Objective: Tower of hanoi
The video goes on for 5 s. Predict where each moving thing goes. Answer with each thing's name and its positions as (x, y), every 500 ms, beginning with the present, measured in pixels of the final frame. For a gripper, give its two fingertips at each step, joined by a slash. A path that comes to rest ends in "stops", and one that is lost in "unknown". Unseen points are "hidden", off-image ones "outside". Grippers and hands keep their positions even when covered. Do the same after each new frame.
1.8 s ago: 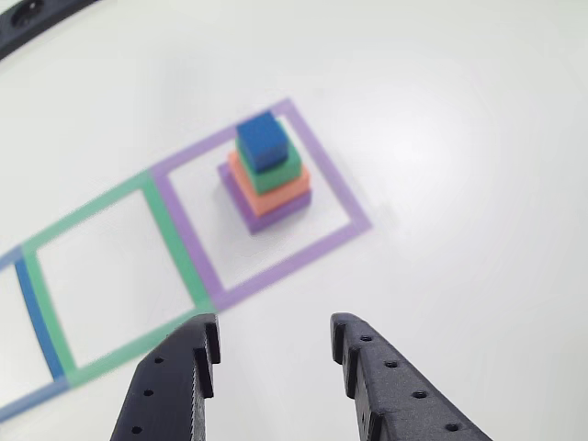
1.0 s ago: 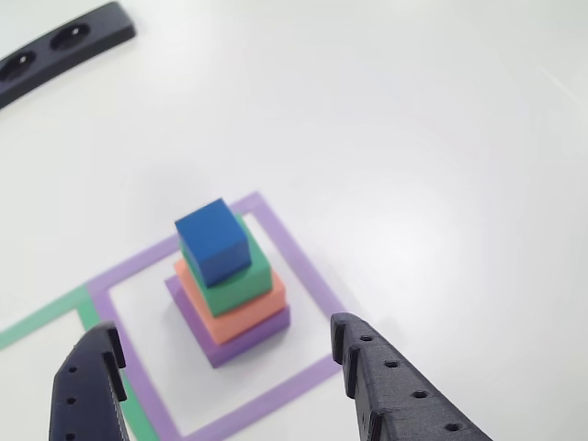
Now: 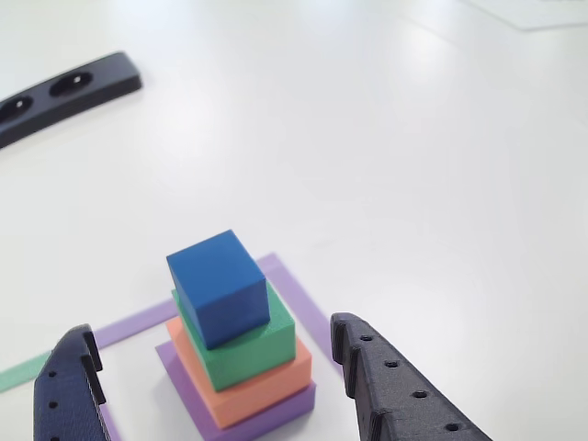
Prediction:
small blue cube: (219, 289) (242, 318) (239, 361) (243, 351) (270, 344) (285, 356) stops
green block: (234, 330) (256, 361) (256, 405) (260, 396) (284, 391) (302, 404) (304, 408) (306, 426) (326, 301) (371, 226) (431, 209)
black two-finger gripper: (84, 327)/(339, 317) (84, 327)/(339, 317) (84, 327)/(339, 317) (91, 326)/(339, 317) (135, 321)/(339, 317) (212, 318)/(339, 317) (232, 318)/(340, 317) stops

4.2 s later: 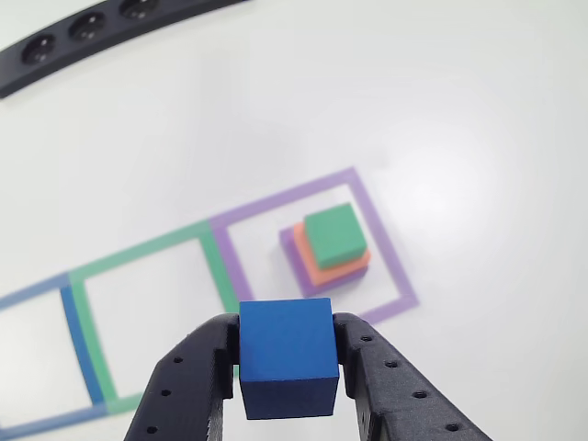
small blue cube: (288, 357) (288, 357) (288, 357) (288, 357) (288, 357) (288, 357) (281, 361) (239, 338) (177, 295) (115, 251) (88, 231)
green block: (335, 236) (395, 219) (431, 209) hidden hidden hidden hidden hidden hidden (341, 99) (284, 84)
black two-finger gripper: (232, 318)/(340, 317) (232, 318)/(340, 317) (232, 318)/(340, 317) (232, 318)/(340, 317) (232, 318)/(340, 317) (232, 318)/(340, 317) (197, 318)/(339, 317) (198, 319)/(339, 317) (238, 320)/(339, 317) (279, 321)/(339, 317) (287, 322)/(339, 317)

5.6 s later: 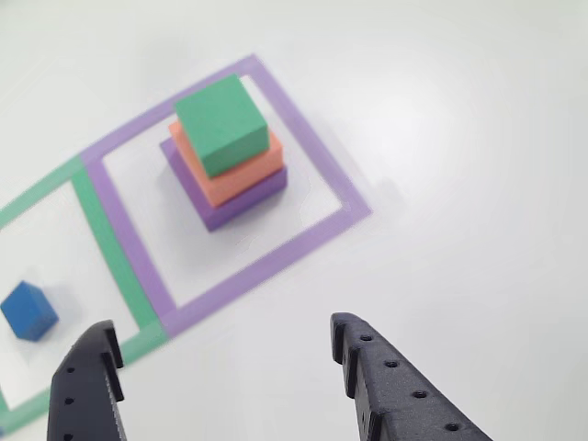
small blue cube: (28, 311) hidden hidden hidden hidden hidden hidden hidden hidden hidden (89, 404)
green block: (221, 125) (207, 192) (193, 259) (178, 315) (186, 343) (214, 352) (226, 350) (254, 345) (264, 342) (267, 340) (270, 338)
black two-finger gripper: (107, 323)/(339, 317) (85, 328)/(339, 317) (64, 333)/(339, 317) (51, 335)/(339, 317) (51, 334)/(339, 317) (53, 334)/(339, 317) (93, 326)/(339, 317) (164, 319)/(339, 317) (183, 318)/(340, 317) (187, 318)/(341, 317) (192, 318)/(343, 317)

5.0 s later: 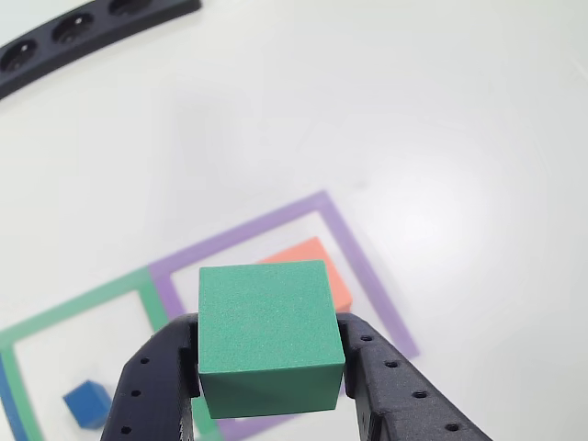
small blue cube: (89, 404) (194, 341) (298, 277) (391, 291) (476, 355) (544, 407) hidden hidden hidden hidden (402, 349)
green block: (270, 338) (270, 338) (270, 338) (270, 338) (270, 338) (270, 339) (269, 342) (268, 346) (260, 364) (212, 409) (132, 311)
black two-finger gripper: (192, 318)/(343, 317) (192, 318)/(343, 317) (192, 318)/(343, 317) (192, 318)/(343, 317) (192, 318)/(343, 317) (188, 318)/(342, 317) (166, 319)/(341, 317) (144, 320)/(340, 317) (128, 320)/(339, 317) (168, 320)/(339, 317) (287, 322)/(339, 317)

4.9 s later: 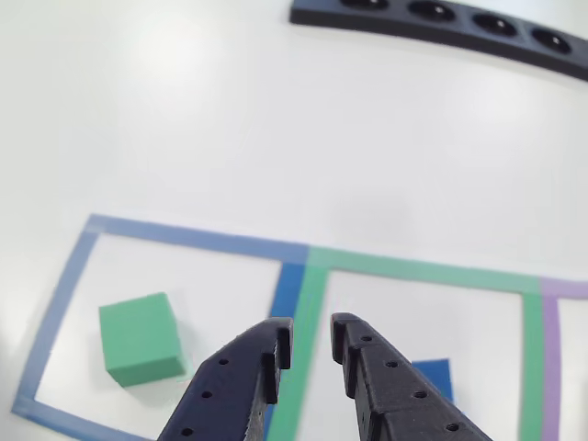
small blue cube: (430, 387) (288, 198) (245, 189) (210, 216) (254, 328) (248, 286) (232, 321) (263, 343) (286, 348) stops
green block: (142, 339) (89, 197) (43, 207) (0, 246) (0, 327) hidden hidden hidden hidden (0, 344) (76, 310)
black two-finger gripper: (287, 322)/(339, 317) (287, 322)/(339, 317) (219, 319)/(339, 317) (141, 320)/(339, 317) (107, 324)/(339, 317) (107, 324)/(339, 317) (107, 324)/(339, 317) (141, 320)/(339, 317) (213, 318)/(341, 317) (231, 318)/(342, 317) (231, 318)/(342, 317)

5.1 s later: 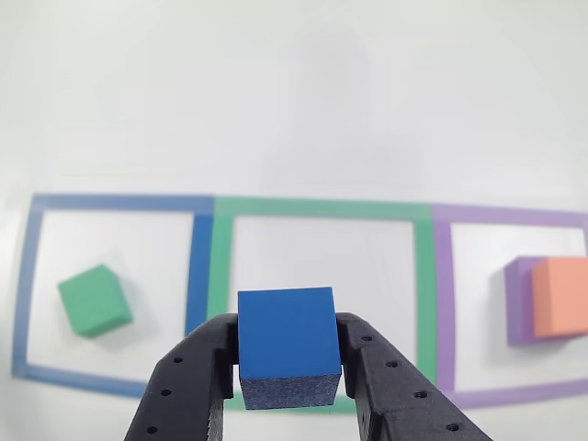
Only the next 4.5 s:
small blue cube: (288, 347) (288, 347) (288, 347) (288, 347) (288, 347) (288, 347) (288, 347) (288, 347) (281, 346) (278, 372)
green block: (96, 301) (222, 166) (266, 198) (237, 296) (235, 356) (271, 390) (277, 403) (279, 397) (278, 404) (278, 433)
black two-finger gripper: (231, 318)/(342, 317) (231, 318)/(342, 317) (231, 318)/(342, 317) (231, 318)/(342, 317) (231, 318)/(342, 317) (231, 318)/(342, 317) (231, 318)/(342, 317) (231, 318)/(342, 317) (208, 317)/(340, 317) (166, 318)/(339, 317)

